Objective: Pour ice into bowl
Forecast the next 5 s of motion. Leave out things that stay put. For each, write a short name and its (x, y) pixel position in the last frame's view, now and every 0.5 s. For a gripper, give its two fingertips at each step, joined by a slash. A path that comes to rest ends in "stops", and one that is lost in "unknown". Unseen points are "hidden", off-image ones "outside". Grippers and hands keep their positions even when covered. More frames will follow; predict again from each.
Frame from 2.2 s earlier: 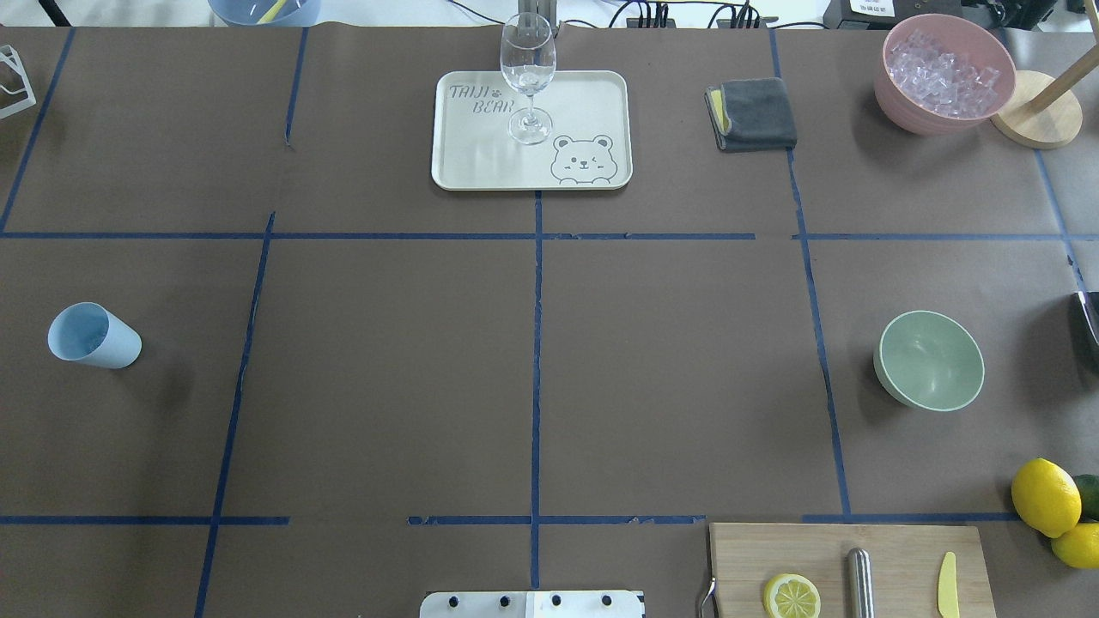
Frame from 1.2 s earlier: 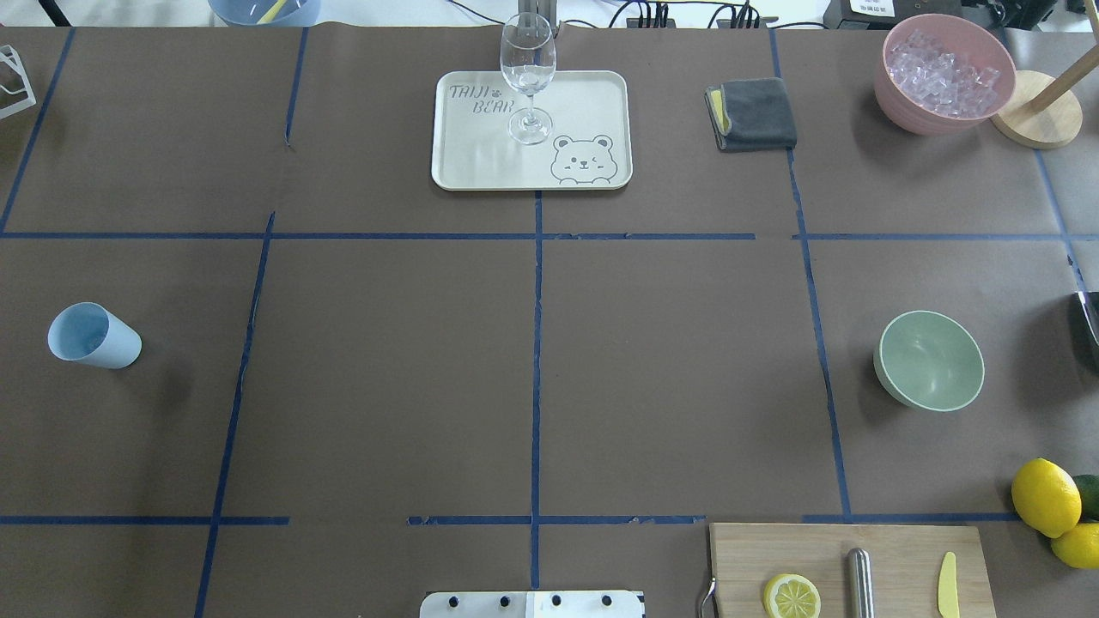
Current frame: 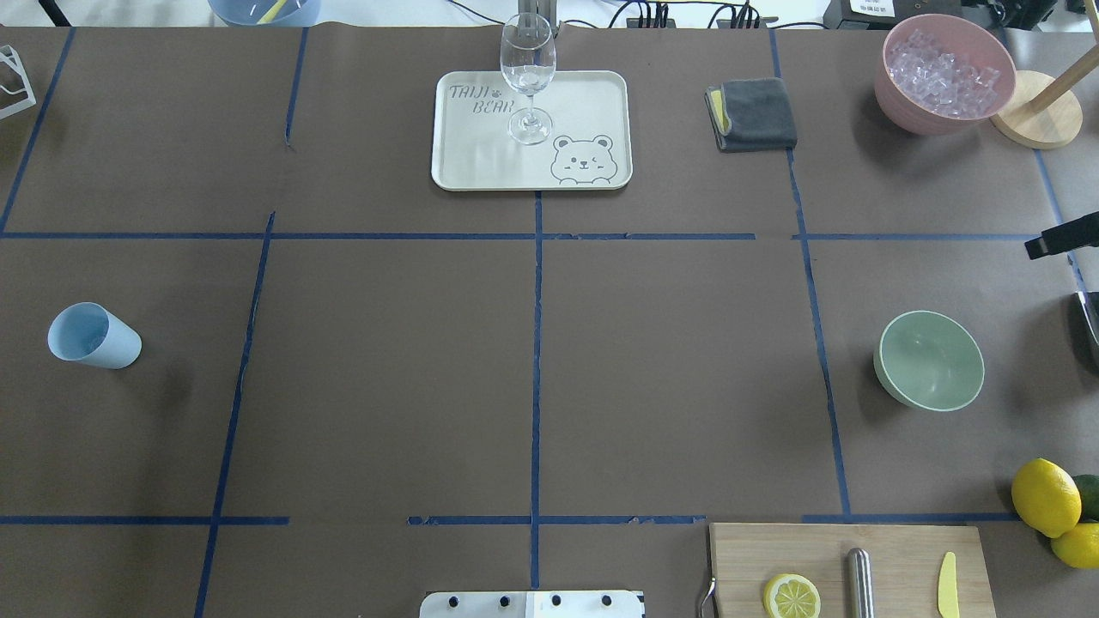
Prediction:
green bowl: (929, 360) (929, 360) (929, 360) (929, 360) (911, 355) (892, 350) (788, 305) (638, 302) (520, 317) (491, 330) (481, 335)
robot's right gripper: (1034, 249)/(1095, 234) (947, 309)/(1006, 293) (952, 356)/(999, 342) (950, 369)/(992, 356) (964, 365)/(972, 363) (938, 345)/(942, 344) (832, 297)/(835, 297) (684, 305)/(687, 306) (554, 323)/(558, 323) (528, 341)/(531, 341) (512, 324)/(545, 328)

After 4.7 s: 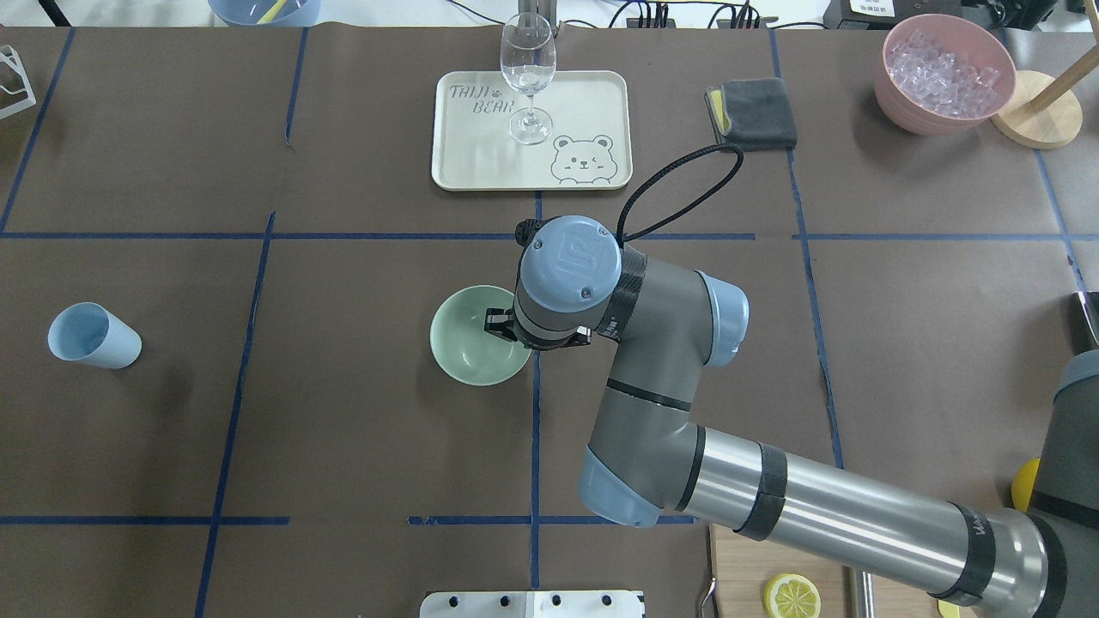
robot's left gripper: outside outside outside outside outside outside outside/(35, 232) (4, 256)/(64, 276) (11, 289)/(76, 303) (17, 314)/(83, 324) (26, 324)/(91, 333)
robot's right gripper: (527, 342)/(531, 342) (511, 301)/(557, 307) (625, 208)/(693, 211) (859, 157)/(921, 143) (1075, 196)/outside outside outside outside outside stops

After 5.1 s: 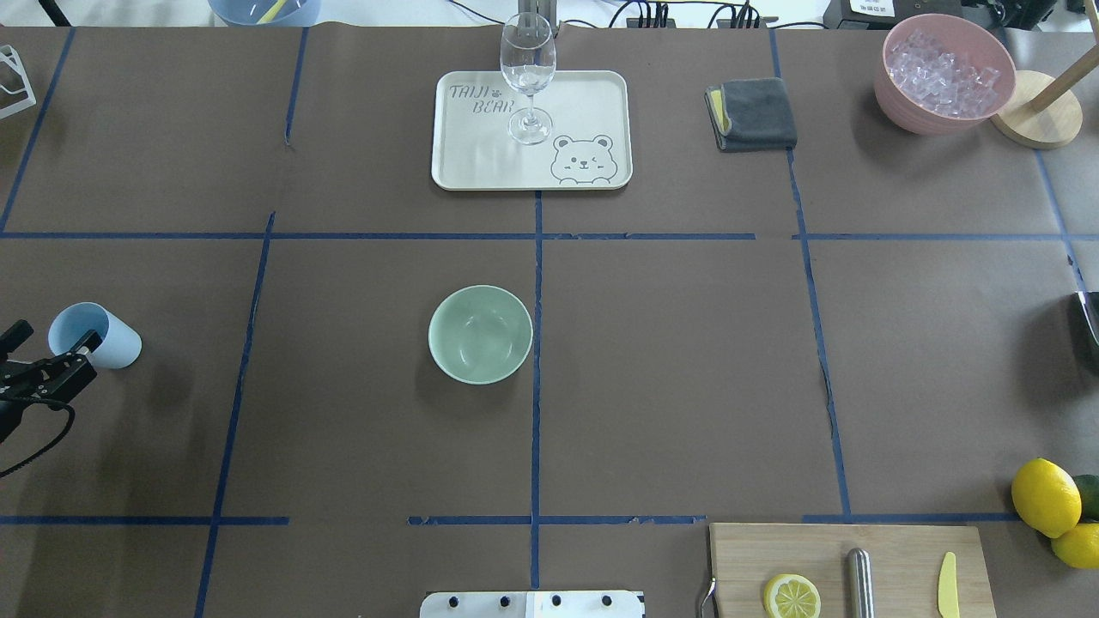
light blue cup: (94, 336) (94, 336) (94, 336) (94, 336) (94, 336) (93, 334) (99, 328) (117, 314) (165, 291) (291, 268) (391, 261)
clear ice cubes: hidden hidden hidden hidden hidden hidden hidden (127, 319) (172, 298) (293, 273) (387, 264)
robot's left gripper: (30, 325)/(94, 335) (47, 332)/(111, 341) (71, 333)/(134, 343) (73, 334)/(136, 343) (76, 336)/(138, 345) (84, 336)/(142, 344) (96, 331)/(140, 337) (113, 311)/(160, 326) (164, 283)/(208, 306) (286, 252)/(326, 282) (379, 242)/(409, 280)

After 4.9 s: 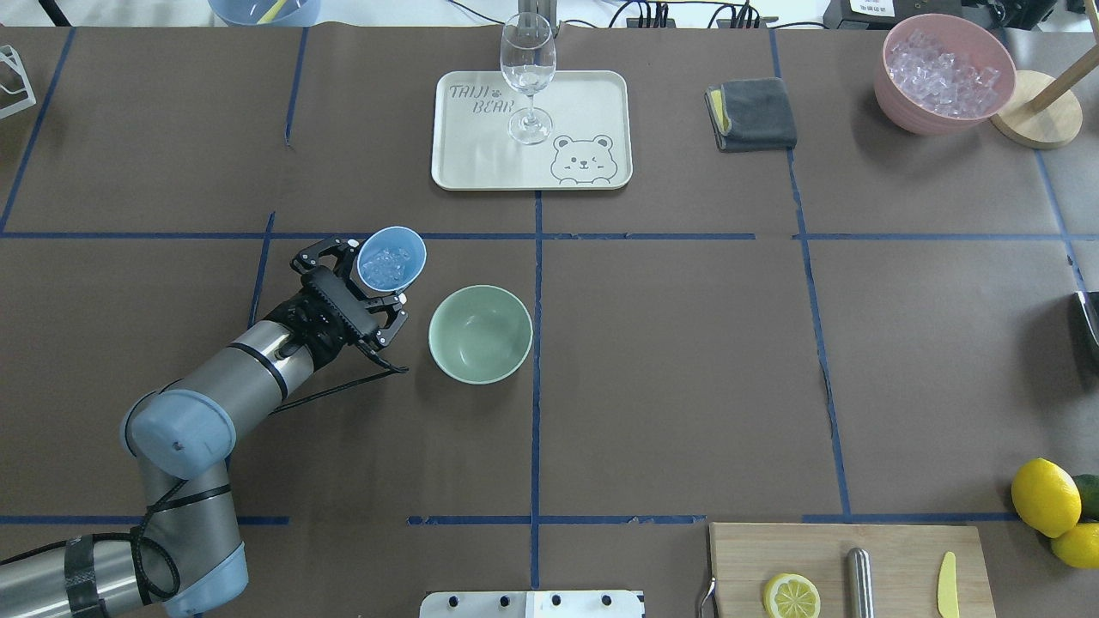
light blue cup: (390, 261) (401, 260) (407, 258) (412, 267) (417, 276) (417, 281) (412, 280) (417, 281) (416, 260) (411, 249) (376, 234)
clear ice cubes: (386, 264) (396, 262) (402, 259) hidden hidden (462, 323) (480, 341) stops
robot's left gripper: (375, 243)/(406, 280) (386, 230)/(410, 270) (391, 225)/(407, 264) (415, 242)/(421, 278) (422, 248)/(416, 278) (415, 247)/(402, 273) (414, 249)/(396, 272) (418, 250)/(400, 273) (416, 229)/(403, 256) (401, 209)/(412, 245) (364, 206)/(397, 245)

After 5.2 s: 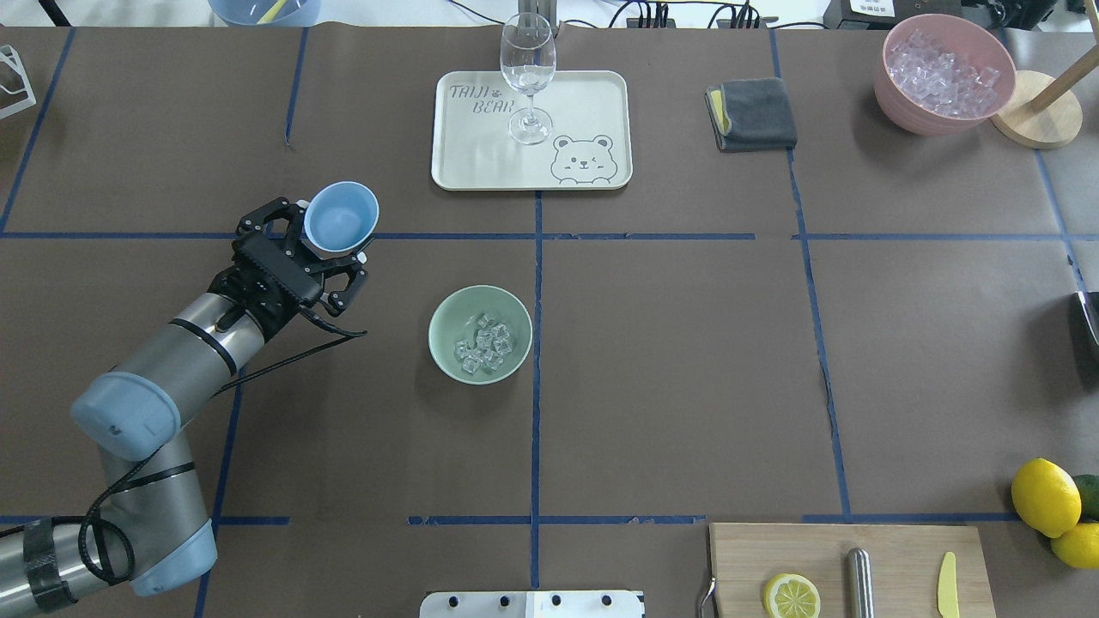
light blue cup: (340, 220) (248, 221) (172, 234) (97, 249) (38, 265) (62, 286) (80, 298) (87, 306) (91, 313) stops
robot's left gripper: (329, 202)/(367, 238) (244, 211)/(287, 241) (134, 261)/(177, 281) (65, 273)/(109, 278) (35, 271)/(81, 273) (66, 294)/(111, 297) (81, 302)/(125, 306) (88, 311)/(132, 316) (75, 308)/(133, 313) (55, 294)/(118, 298) (54, 275)/(119, 283)

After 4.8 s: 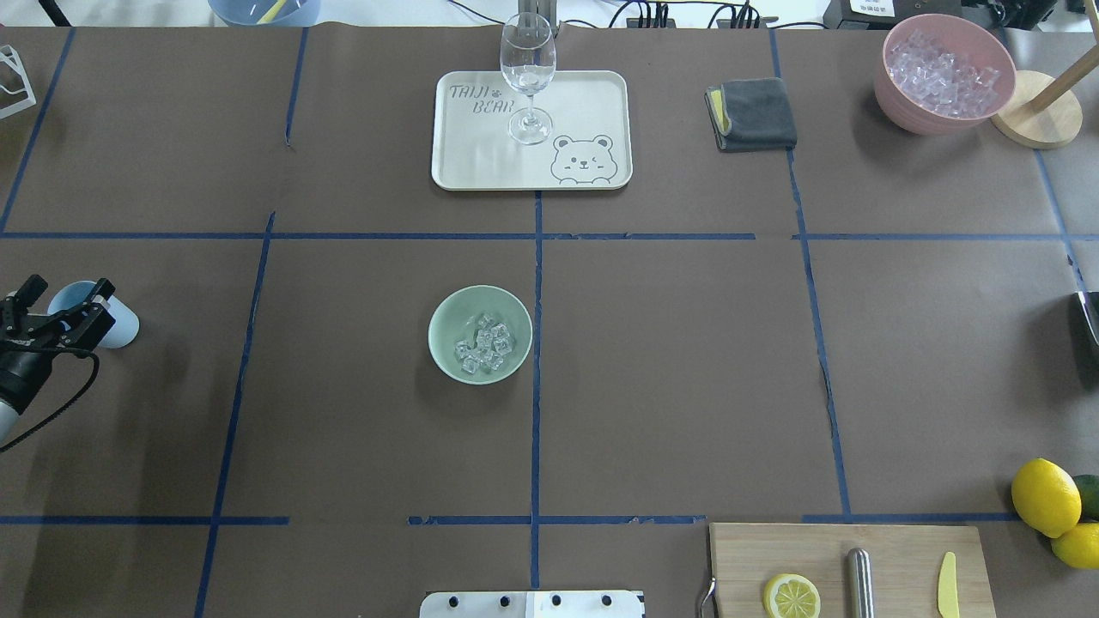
robot's left gripper: (45, 280)/(109, 285) (57, 253)/(122, 273) outside/(35, 200) outside outside outside outside outside outside stops
robot's right gripper: outside outside outside outside outside outside (945, 228)/(1007, 218) (699, 280)/(766, 277) (555, 314)/(624, 315) (492, 310)/(558, 313) (498, 332)/(553, 334)

